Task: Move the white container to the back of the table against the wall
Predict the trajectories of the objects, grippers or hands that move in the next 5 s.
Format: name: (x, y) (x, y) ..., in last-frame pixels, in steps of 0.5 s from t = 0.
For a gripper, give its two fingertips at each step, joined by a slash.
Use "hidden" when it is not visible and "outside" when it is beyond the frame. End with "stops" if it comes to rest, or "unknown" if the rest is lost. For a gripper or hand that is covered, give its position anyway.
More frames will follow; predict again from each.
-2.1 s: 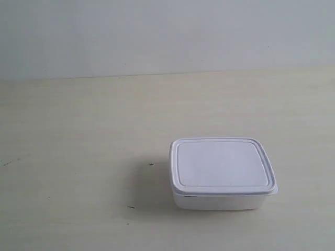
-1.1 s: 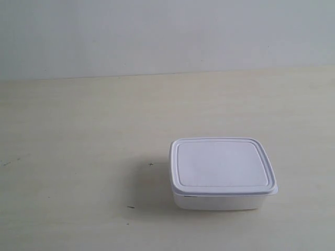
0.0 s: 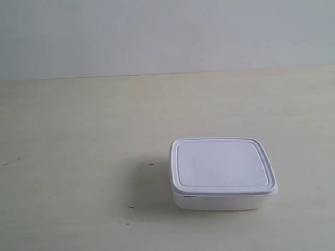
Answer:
left gripper: outside outside outside outside outside (98, 145)/(97, 142) (160, 210)/(160, 207) (188, 250)/(188, 249) (202, 250)/(202, 250) (213, 245)/(214, 243) (214, 234)/(215, 231)
right gripper: outside outside outside outside outside (286, 62)/(288, 58) (260, 64)/(261, 60) (220, 125)/(220, 121) (225, 195)/(225, 193) (248, 226)/(248, 222) (256, 218)/(256, 214)

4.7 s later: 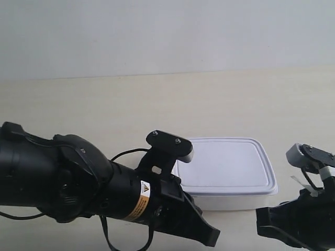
white lidded container: (222, 174) (221, 172) (220, 171) (221, 168) (221, 164) (218, 155) (220, 144) (222, 134) (219, 124) (218, 116) (217, 109)
left gripper: (216, 239)/(217, 236) (212, 229)/(213, 226) (210, 219)/(210, 217) (212, 213)/(212, 211) (217, 211)/(218, 209) (204, 195)/(204, 193) (203, 181)/(204, 179) (209, 169)/(210, 168) (211, 151)/(211, 149) (211, 140)/(211, 138) (209, 135)/(209, 133)
right gripper: (258, 222)/(258, 217) (255, 215)/(255, 211) (251, 205)/(251, 203) (245, 191)/(245, 189) (241, 188)/(241, 185) (232, 171)/(232, 169) (225, 159)/(225, 157) (222, 148)/(222, 146) (217, 136)/(217, 134) (209, 126)/(209, 124) (203, 120)/(203, 118)

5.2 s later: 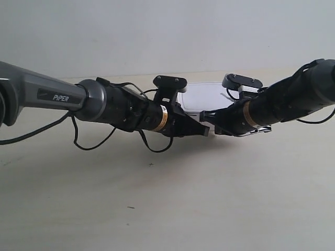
white lidded container: (216, 106) (215, 99) (213, 93) (211, 88) (210, 83) (209, 80) (208, 76) stops
left gripper: (208, 132)/(208, 131) (211, 126)/(211, 124) (207, 123)/(207, 121) (202, 120)/(202, 118) (193, 117)/(193, 115) (174, 109)/(174, 107) (155, 101)/(155, 100) (114, 114)/(114, 112) (73, 126)/(73, 123) (36, 135)/(35, 132) (3, 154)/(2, 151)
right gripper: (200, 118)/(200, 116) (196, 106)/(196, 104) (193, 102)/(193, 100) (190, 96)/(190, 94) (189, 88)/(189, 86) (188, 86)/(189, 85) (187, 85)/(188, 83) (186, 83)/(186, 82) (185, 82)/(185, 80) (184, 74)/(184, 72) (180, 41)/(180, 39)

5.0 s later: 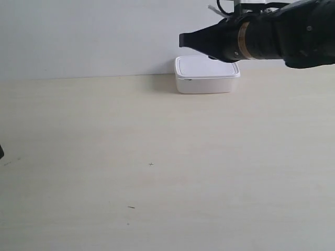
left gripper: (3, 154)/(2, 151) (7, 177)/(5, 173) outside outside outside outside outside outside outside outside outside
right gripper: (180, 41)/(180, 39) (212, 58)/(212, 55) (270, 106)/(272, 100) (310, 176)/(314, 169) (314, 224)/(318, 217) (314, 243)/(317, 240) outside outside outside outside outside

